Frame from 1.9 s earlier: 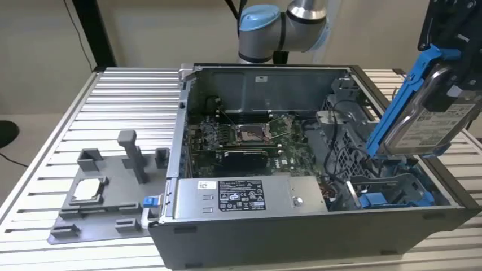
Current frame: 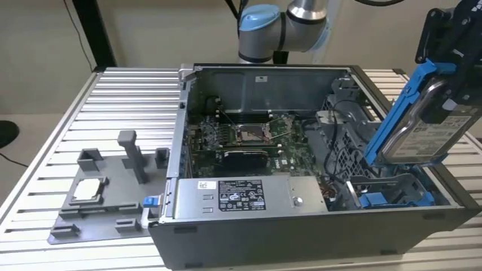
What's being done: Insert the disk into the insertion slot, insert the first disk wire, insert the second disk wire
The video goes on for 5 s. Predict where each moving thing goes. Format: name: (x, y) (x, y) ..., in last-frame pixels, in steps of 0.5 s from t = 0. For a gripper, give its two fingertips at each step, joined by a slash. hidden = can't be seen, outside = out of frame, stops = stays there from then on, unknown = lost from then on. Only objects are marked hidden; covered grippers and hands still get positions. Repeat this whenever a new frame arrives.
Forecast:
hard disk in blue caddy: (429, 117) (429, 118) (428, 119) (427, 121) (425, 124) (423, 129) (422, 132) (420, 138) (417, 142) (413, 145) (410, 147)
gripper: (423, 111)/(423, 111) (422, 112)/(422, 112) (422, 112)/(422, 112) (421, 114)/(421, 114) (419, 117)/(419, 117) (416, 121)/(416, 121) (416, 125)/(416, 125) (416, 131)/(416, 131) (415, 136)/(415, 136) (411, 139)/(411, 139) (408, 141)/(408, 141)

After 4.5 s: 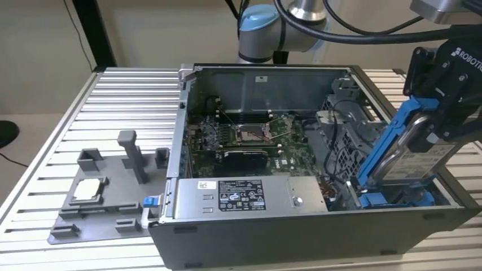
hard disk in blue caddy: (413, 145) (410, 147) (406, 149) (404, 151) (402, 154) (399, 160) (393, 170) (388, 181) (382, 191) (378, 199) (378, 199)
gripper: (411, 139)/(411, 139) (408, 141)/(408, 141) (405, 143)/(405, 143) (403, 146)/(403, 146) (402, 148)/(402, 148) (399, 152)/(399, 152) (398, 153)/(398, 153) (387, 126)/(423, 173) stops

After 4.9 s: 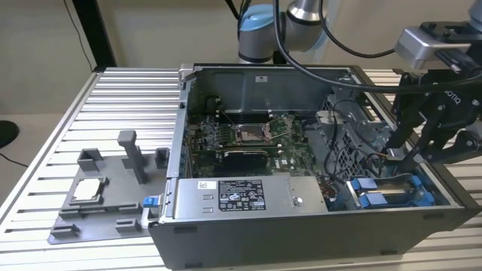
gripper: (389, 128)/(422, 174) (389, 128)/(422, 174) (387, 129)/(419, 173) (386, 128)/(416, 173) (386, 129)/(416, 173) (385, 131)/(414, 175) stops

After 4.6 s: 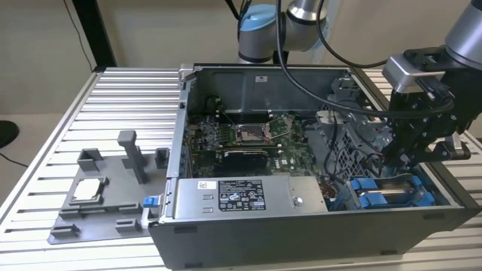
gripper: (383, 133)/(412, 176) (383, 133)/(412, 176) (383, 133)/(412, 175) (390, 150)/(398, 163) (392, 157)/(392, 157) (394, 160)/(394, 160) (396, 162)/(396, 162) (396, 163)/(396, 163) (399, 163)/(399, 163) stops

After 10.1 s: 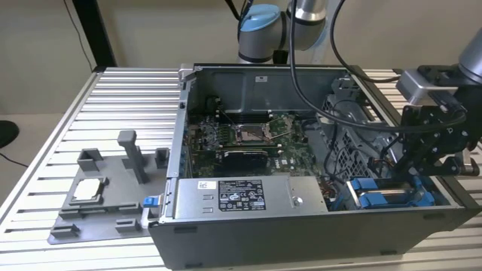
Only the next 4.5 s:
gripper: (401, 172)/(401, 172) (401, 173)/(401, 173) (401, 173)/(401, 173) (400, 174)/(400, 174) (399, 174)/(399, 174) (399, 176)/(399, 176) (398, 176)/(398, 176) (398, 176)/(398, 176) (398, 176)/(398, 176) (396, 143)/(425, 187)

